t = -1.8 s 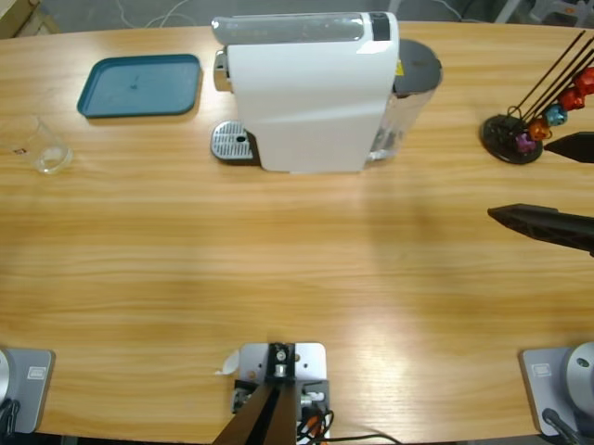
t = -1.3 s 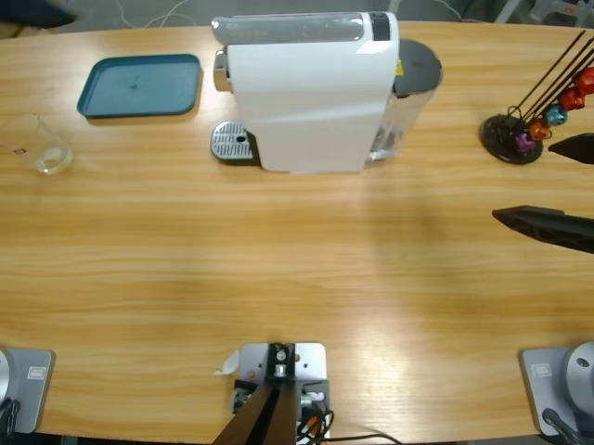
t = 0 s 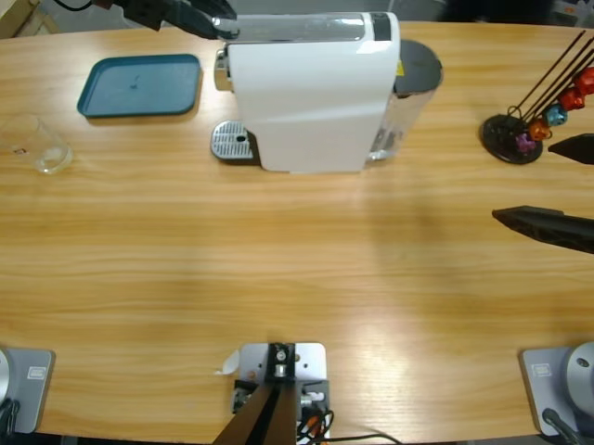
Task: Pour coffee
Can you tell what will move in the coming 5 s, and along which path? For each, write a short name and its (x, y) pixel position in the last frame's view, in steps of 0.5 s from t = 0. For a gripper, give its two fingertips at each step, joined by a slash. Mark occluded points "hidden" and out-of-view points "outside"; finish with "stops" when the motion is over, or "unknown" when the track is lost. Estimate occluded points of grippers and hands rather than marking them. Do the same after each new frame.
silver coffee machine lever: (290, 28) (317, 14) (354, 11) (354, 11) (354, 11) (354, 11) (354, 11) (354, 11) (354, 11) (354, 11) hidden
red coffee capsule: (587, 81) (587, 81) (587, 81) (587, 81) (587, 81) (587, 80) (588, 78) (590, 76) hidden (459, 14) (267, 9)
robot's left gripper: (208, 4)/(208, 4) outside (126, 38)/(184, 66) (83, 77)/(134, 109) (84, 84)/(136, 115) (87, 91)/(138, 124) (88, 99)/(138, 132) (91, 116)/(141, 150) (92, 126)/(141, 161) (33, 133)/(77, 180) outside/(23, 178)
robot's right gripper: (518, 212)/(569, 149) (520, 209)/(572, 148) outside (579, 88)/outside (587, 92)/outside outside outside outside outside (463, 45)/(463, 45) (248, 4)/(248, 4)

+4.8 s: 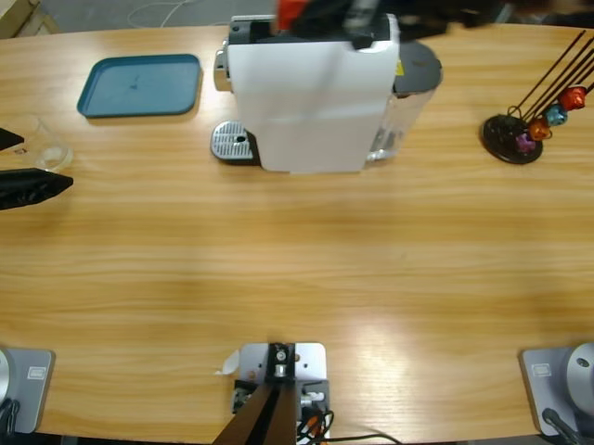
silver coffee machine lever: hidden (354, 11) (354, 11) (354, 11) (354, 11) (354, 11) (354, 11) (351, 11) (336, 12) (304, 17) (288, 29)
red coffee capsule: (291, 10) (229, 8) (251, 8) (258, 17) hidden hidden hidden hidden hidden hidden hidden
robot's left gripper: outside/(24, 176) outside/(24, 183) outside/(26, 193) outside/(28, 196) outside/(24, 195) outside/(23, 192) outside/(16, 186) outside/(12, 187) outside/(13, 190) outside/(7, 203) outside/(7, 208)
robot's right gripper: (306, 11)/(306, 11) (252, 9)/(252, 9) (276, 8)/(276, 8) (277, 23)/(277, 23) (262, 63)/outside (231, 13)/(231, 13) outside outside outside (228, 13)/(228, 13) (232, 52)/(233, 52)

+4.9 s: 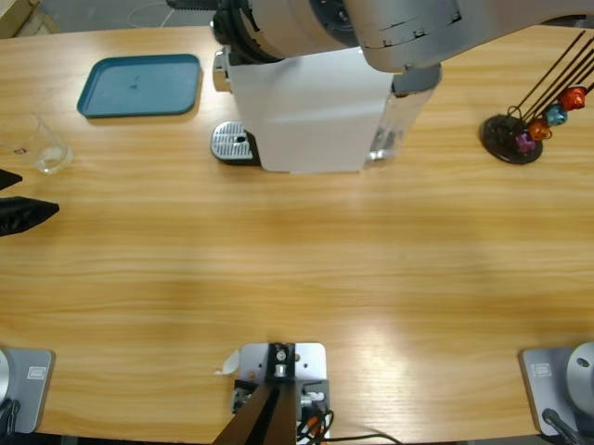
clear glass cup: (35, 145) (35, 145) (35, 145) (35, 145) (35, 145) (41, 145) (93, 118) (167, 90) (214, 122) (218, 123) (222, 124)
robot's left gripper: outside/(7, 205) outside outside outside/(26, 121) outside/(45, 126) (30, 133)/(30, 133) (63, 108)/(63, 108) (171, 63)/(171, 63) (211, 101)/(211, 101) (222, 109)/(222, 109) (211, 95)/(238, 120)
robot's right gripper: (229, 51)/(229, 51) (198, 10)/outside (348, 65)/(426, 3) (340, 88)/(415, 29) (332, 106)/(405, 51) (331, 109)/(403, 54) (422, 109)/(493, 42) (510, 208)/(565, 137) (509, 212)/(563, 143) stops

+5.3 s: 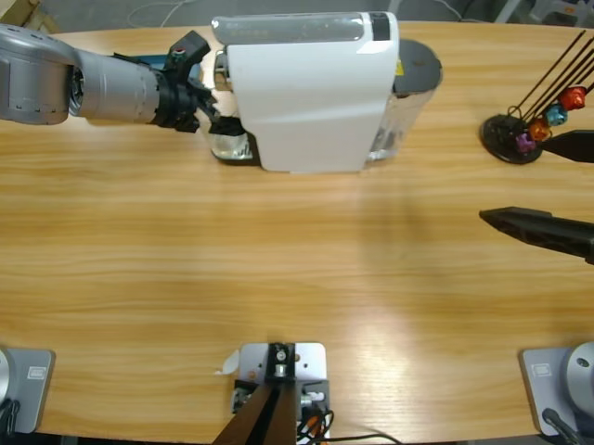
robot's left gripper: (206, 92)/(240, 123) (203, 91)/(238, 123) (179, 101)/(215, 139) (158, 110)/(196, 146) (167, 112)/(204, 145) (170, 104)/(209, 137) (175, 95)/(214, 127) (158, 111)/(197, 144) (80, 152)/(119, 194) (58, 148)/(100, 192) (59, 148)/(101, 192)
robot's right gripper: (505, 213)/(559, 146) (499, 216)/(552, 149) (491, 208)/(546, 141) (486, 190)/(537, 131) (486, 190)/(537, 131) (486, 191)/(537, 131) (486, 192)/(537, 132) (483, 195)/(540, 129) outside outside outside

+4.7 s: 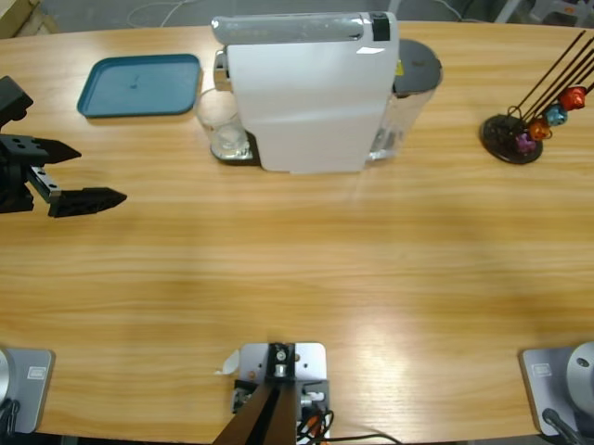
robot's left gripper: (58, 148)/(100, 192) (59, 148)/(101, 192) (61, 148)/(103, 192) (65, 149)/(107, 192) (66, 148)/(108, 192) (66, 148)/(108, 192) (72, 150)/(114, 193) (73, 149)/(114, 192) (75, 149)/(117, 191) stops
robot's right gripper: outside (384, 2)/(384, 2) (378, 12)/(378, 12) (360, 14)/(384, 10) outside outside outside outside outside (384, 7)/(384, 7) (351, 5)/outside

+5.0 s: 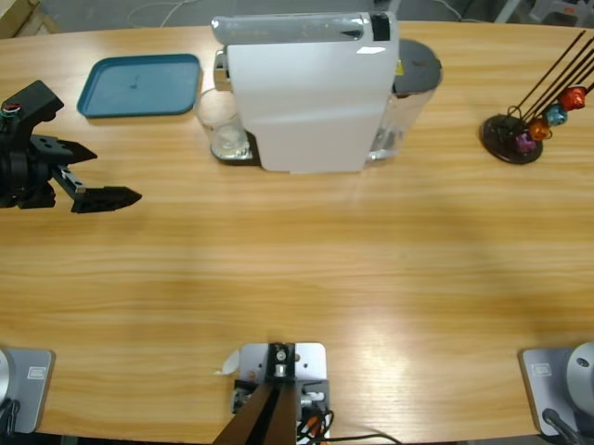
robot's left gripper: (78, 149)/(119, 191) (78, 148)/(119, 191) (62, 132)/(106, 176) (58, 117)/(102, 161) (18, 146)/(48, 204) outside outside outside outside outside outside
robot's right gripper: (351, 5)/outside outside outside (451, 22)/outside (547, 204)/(592, 139) (567, 164)/outside (533, 179)/outside (541, 178)/outside stops

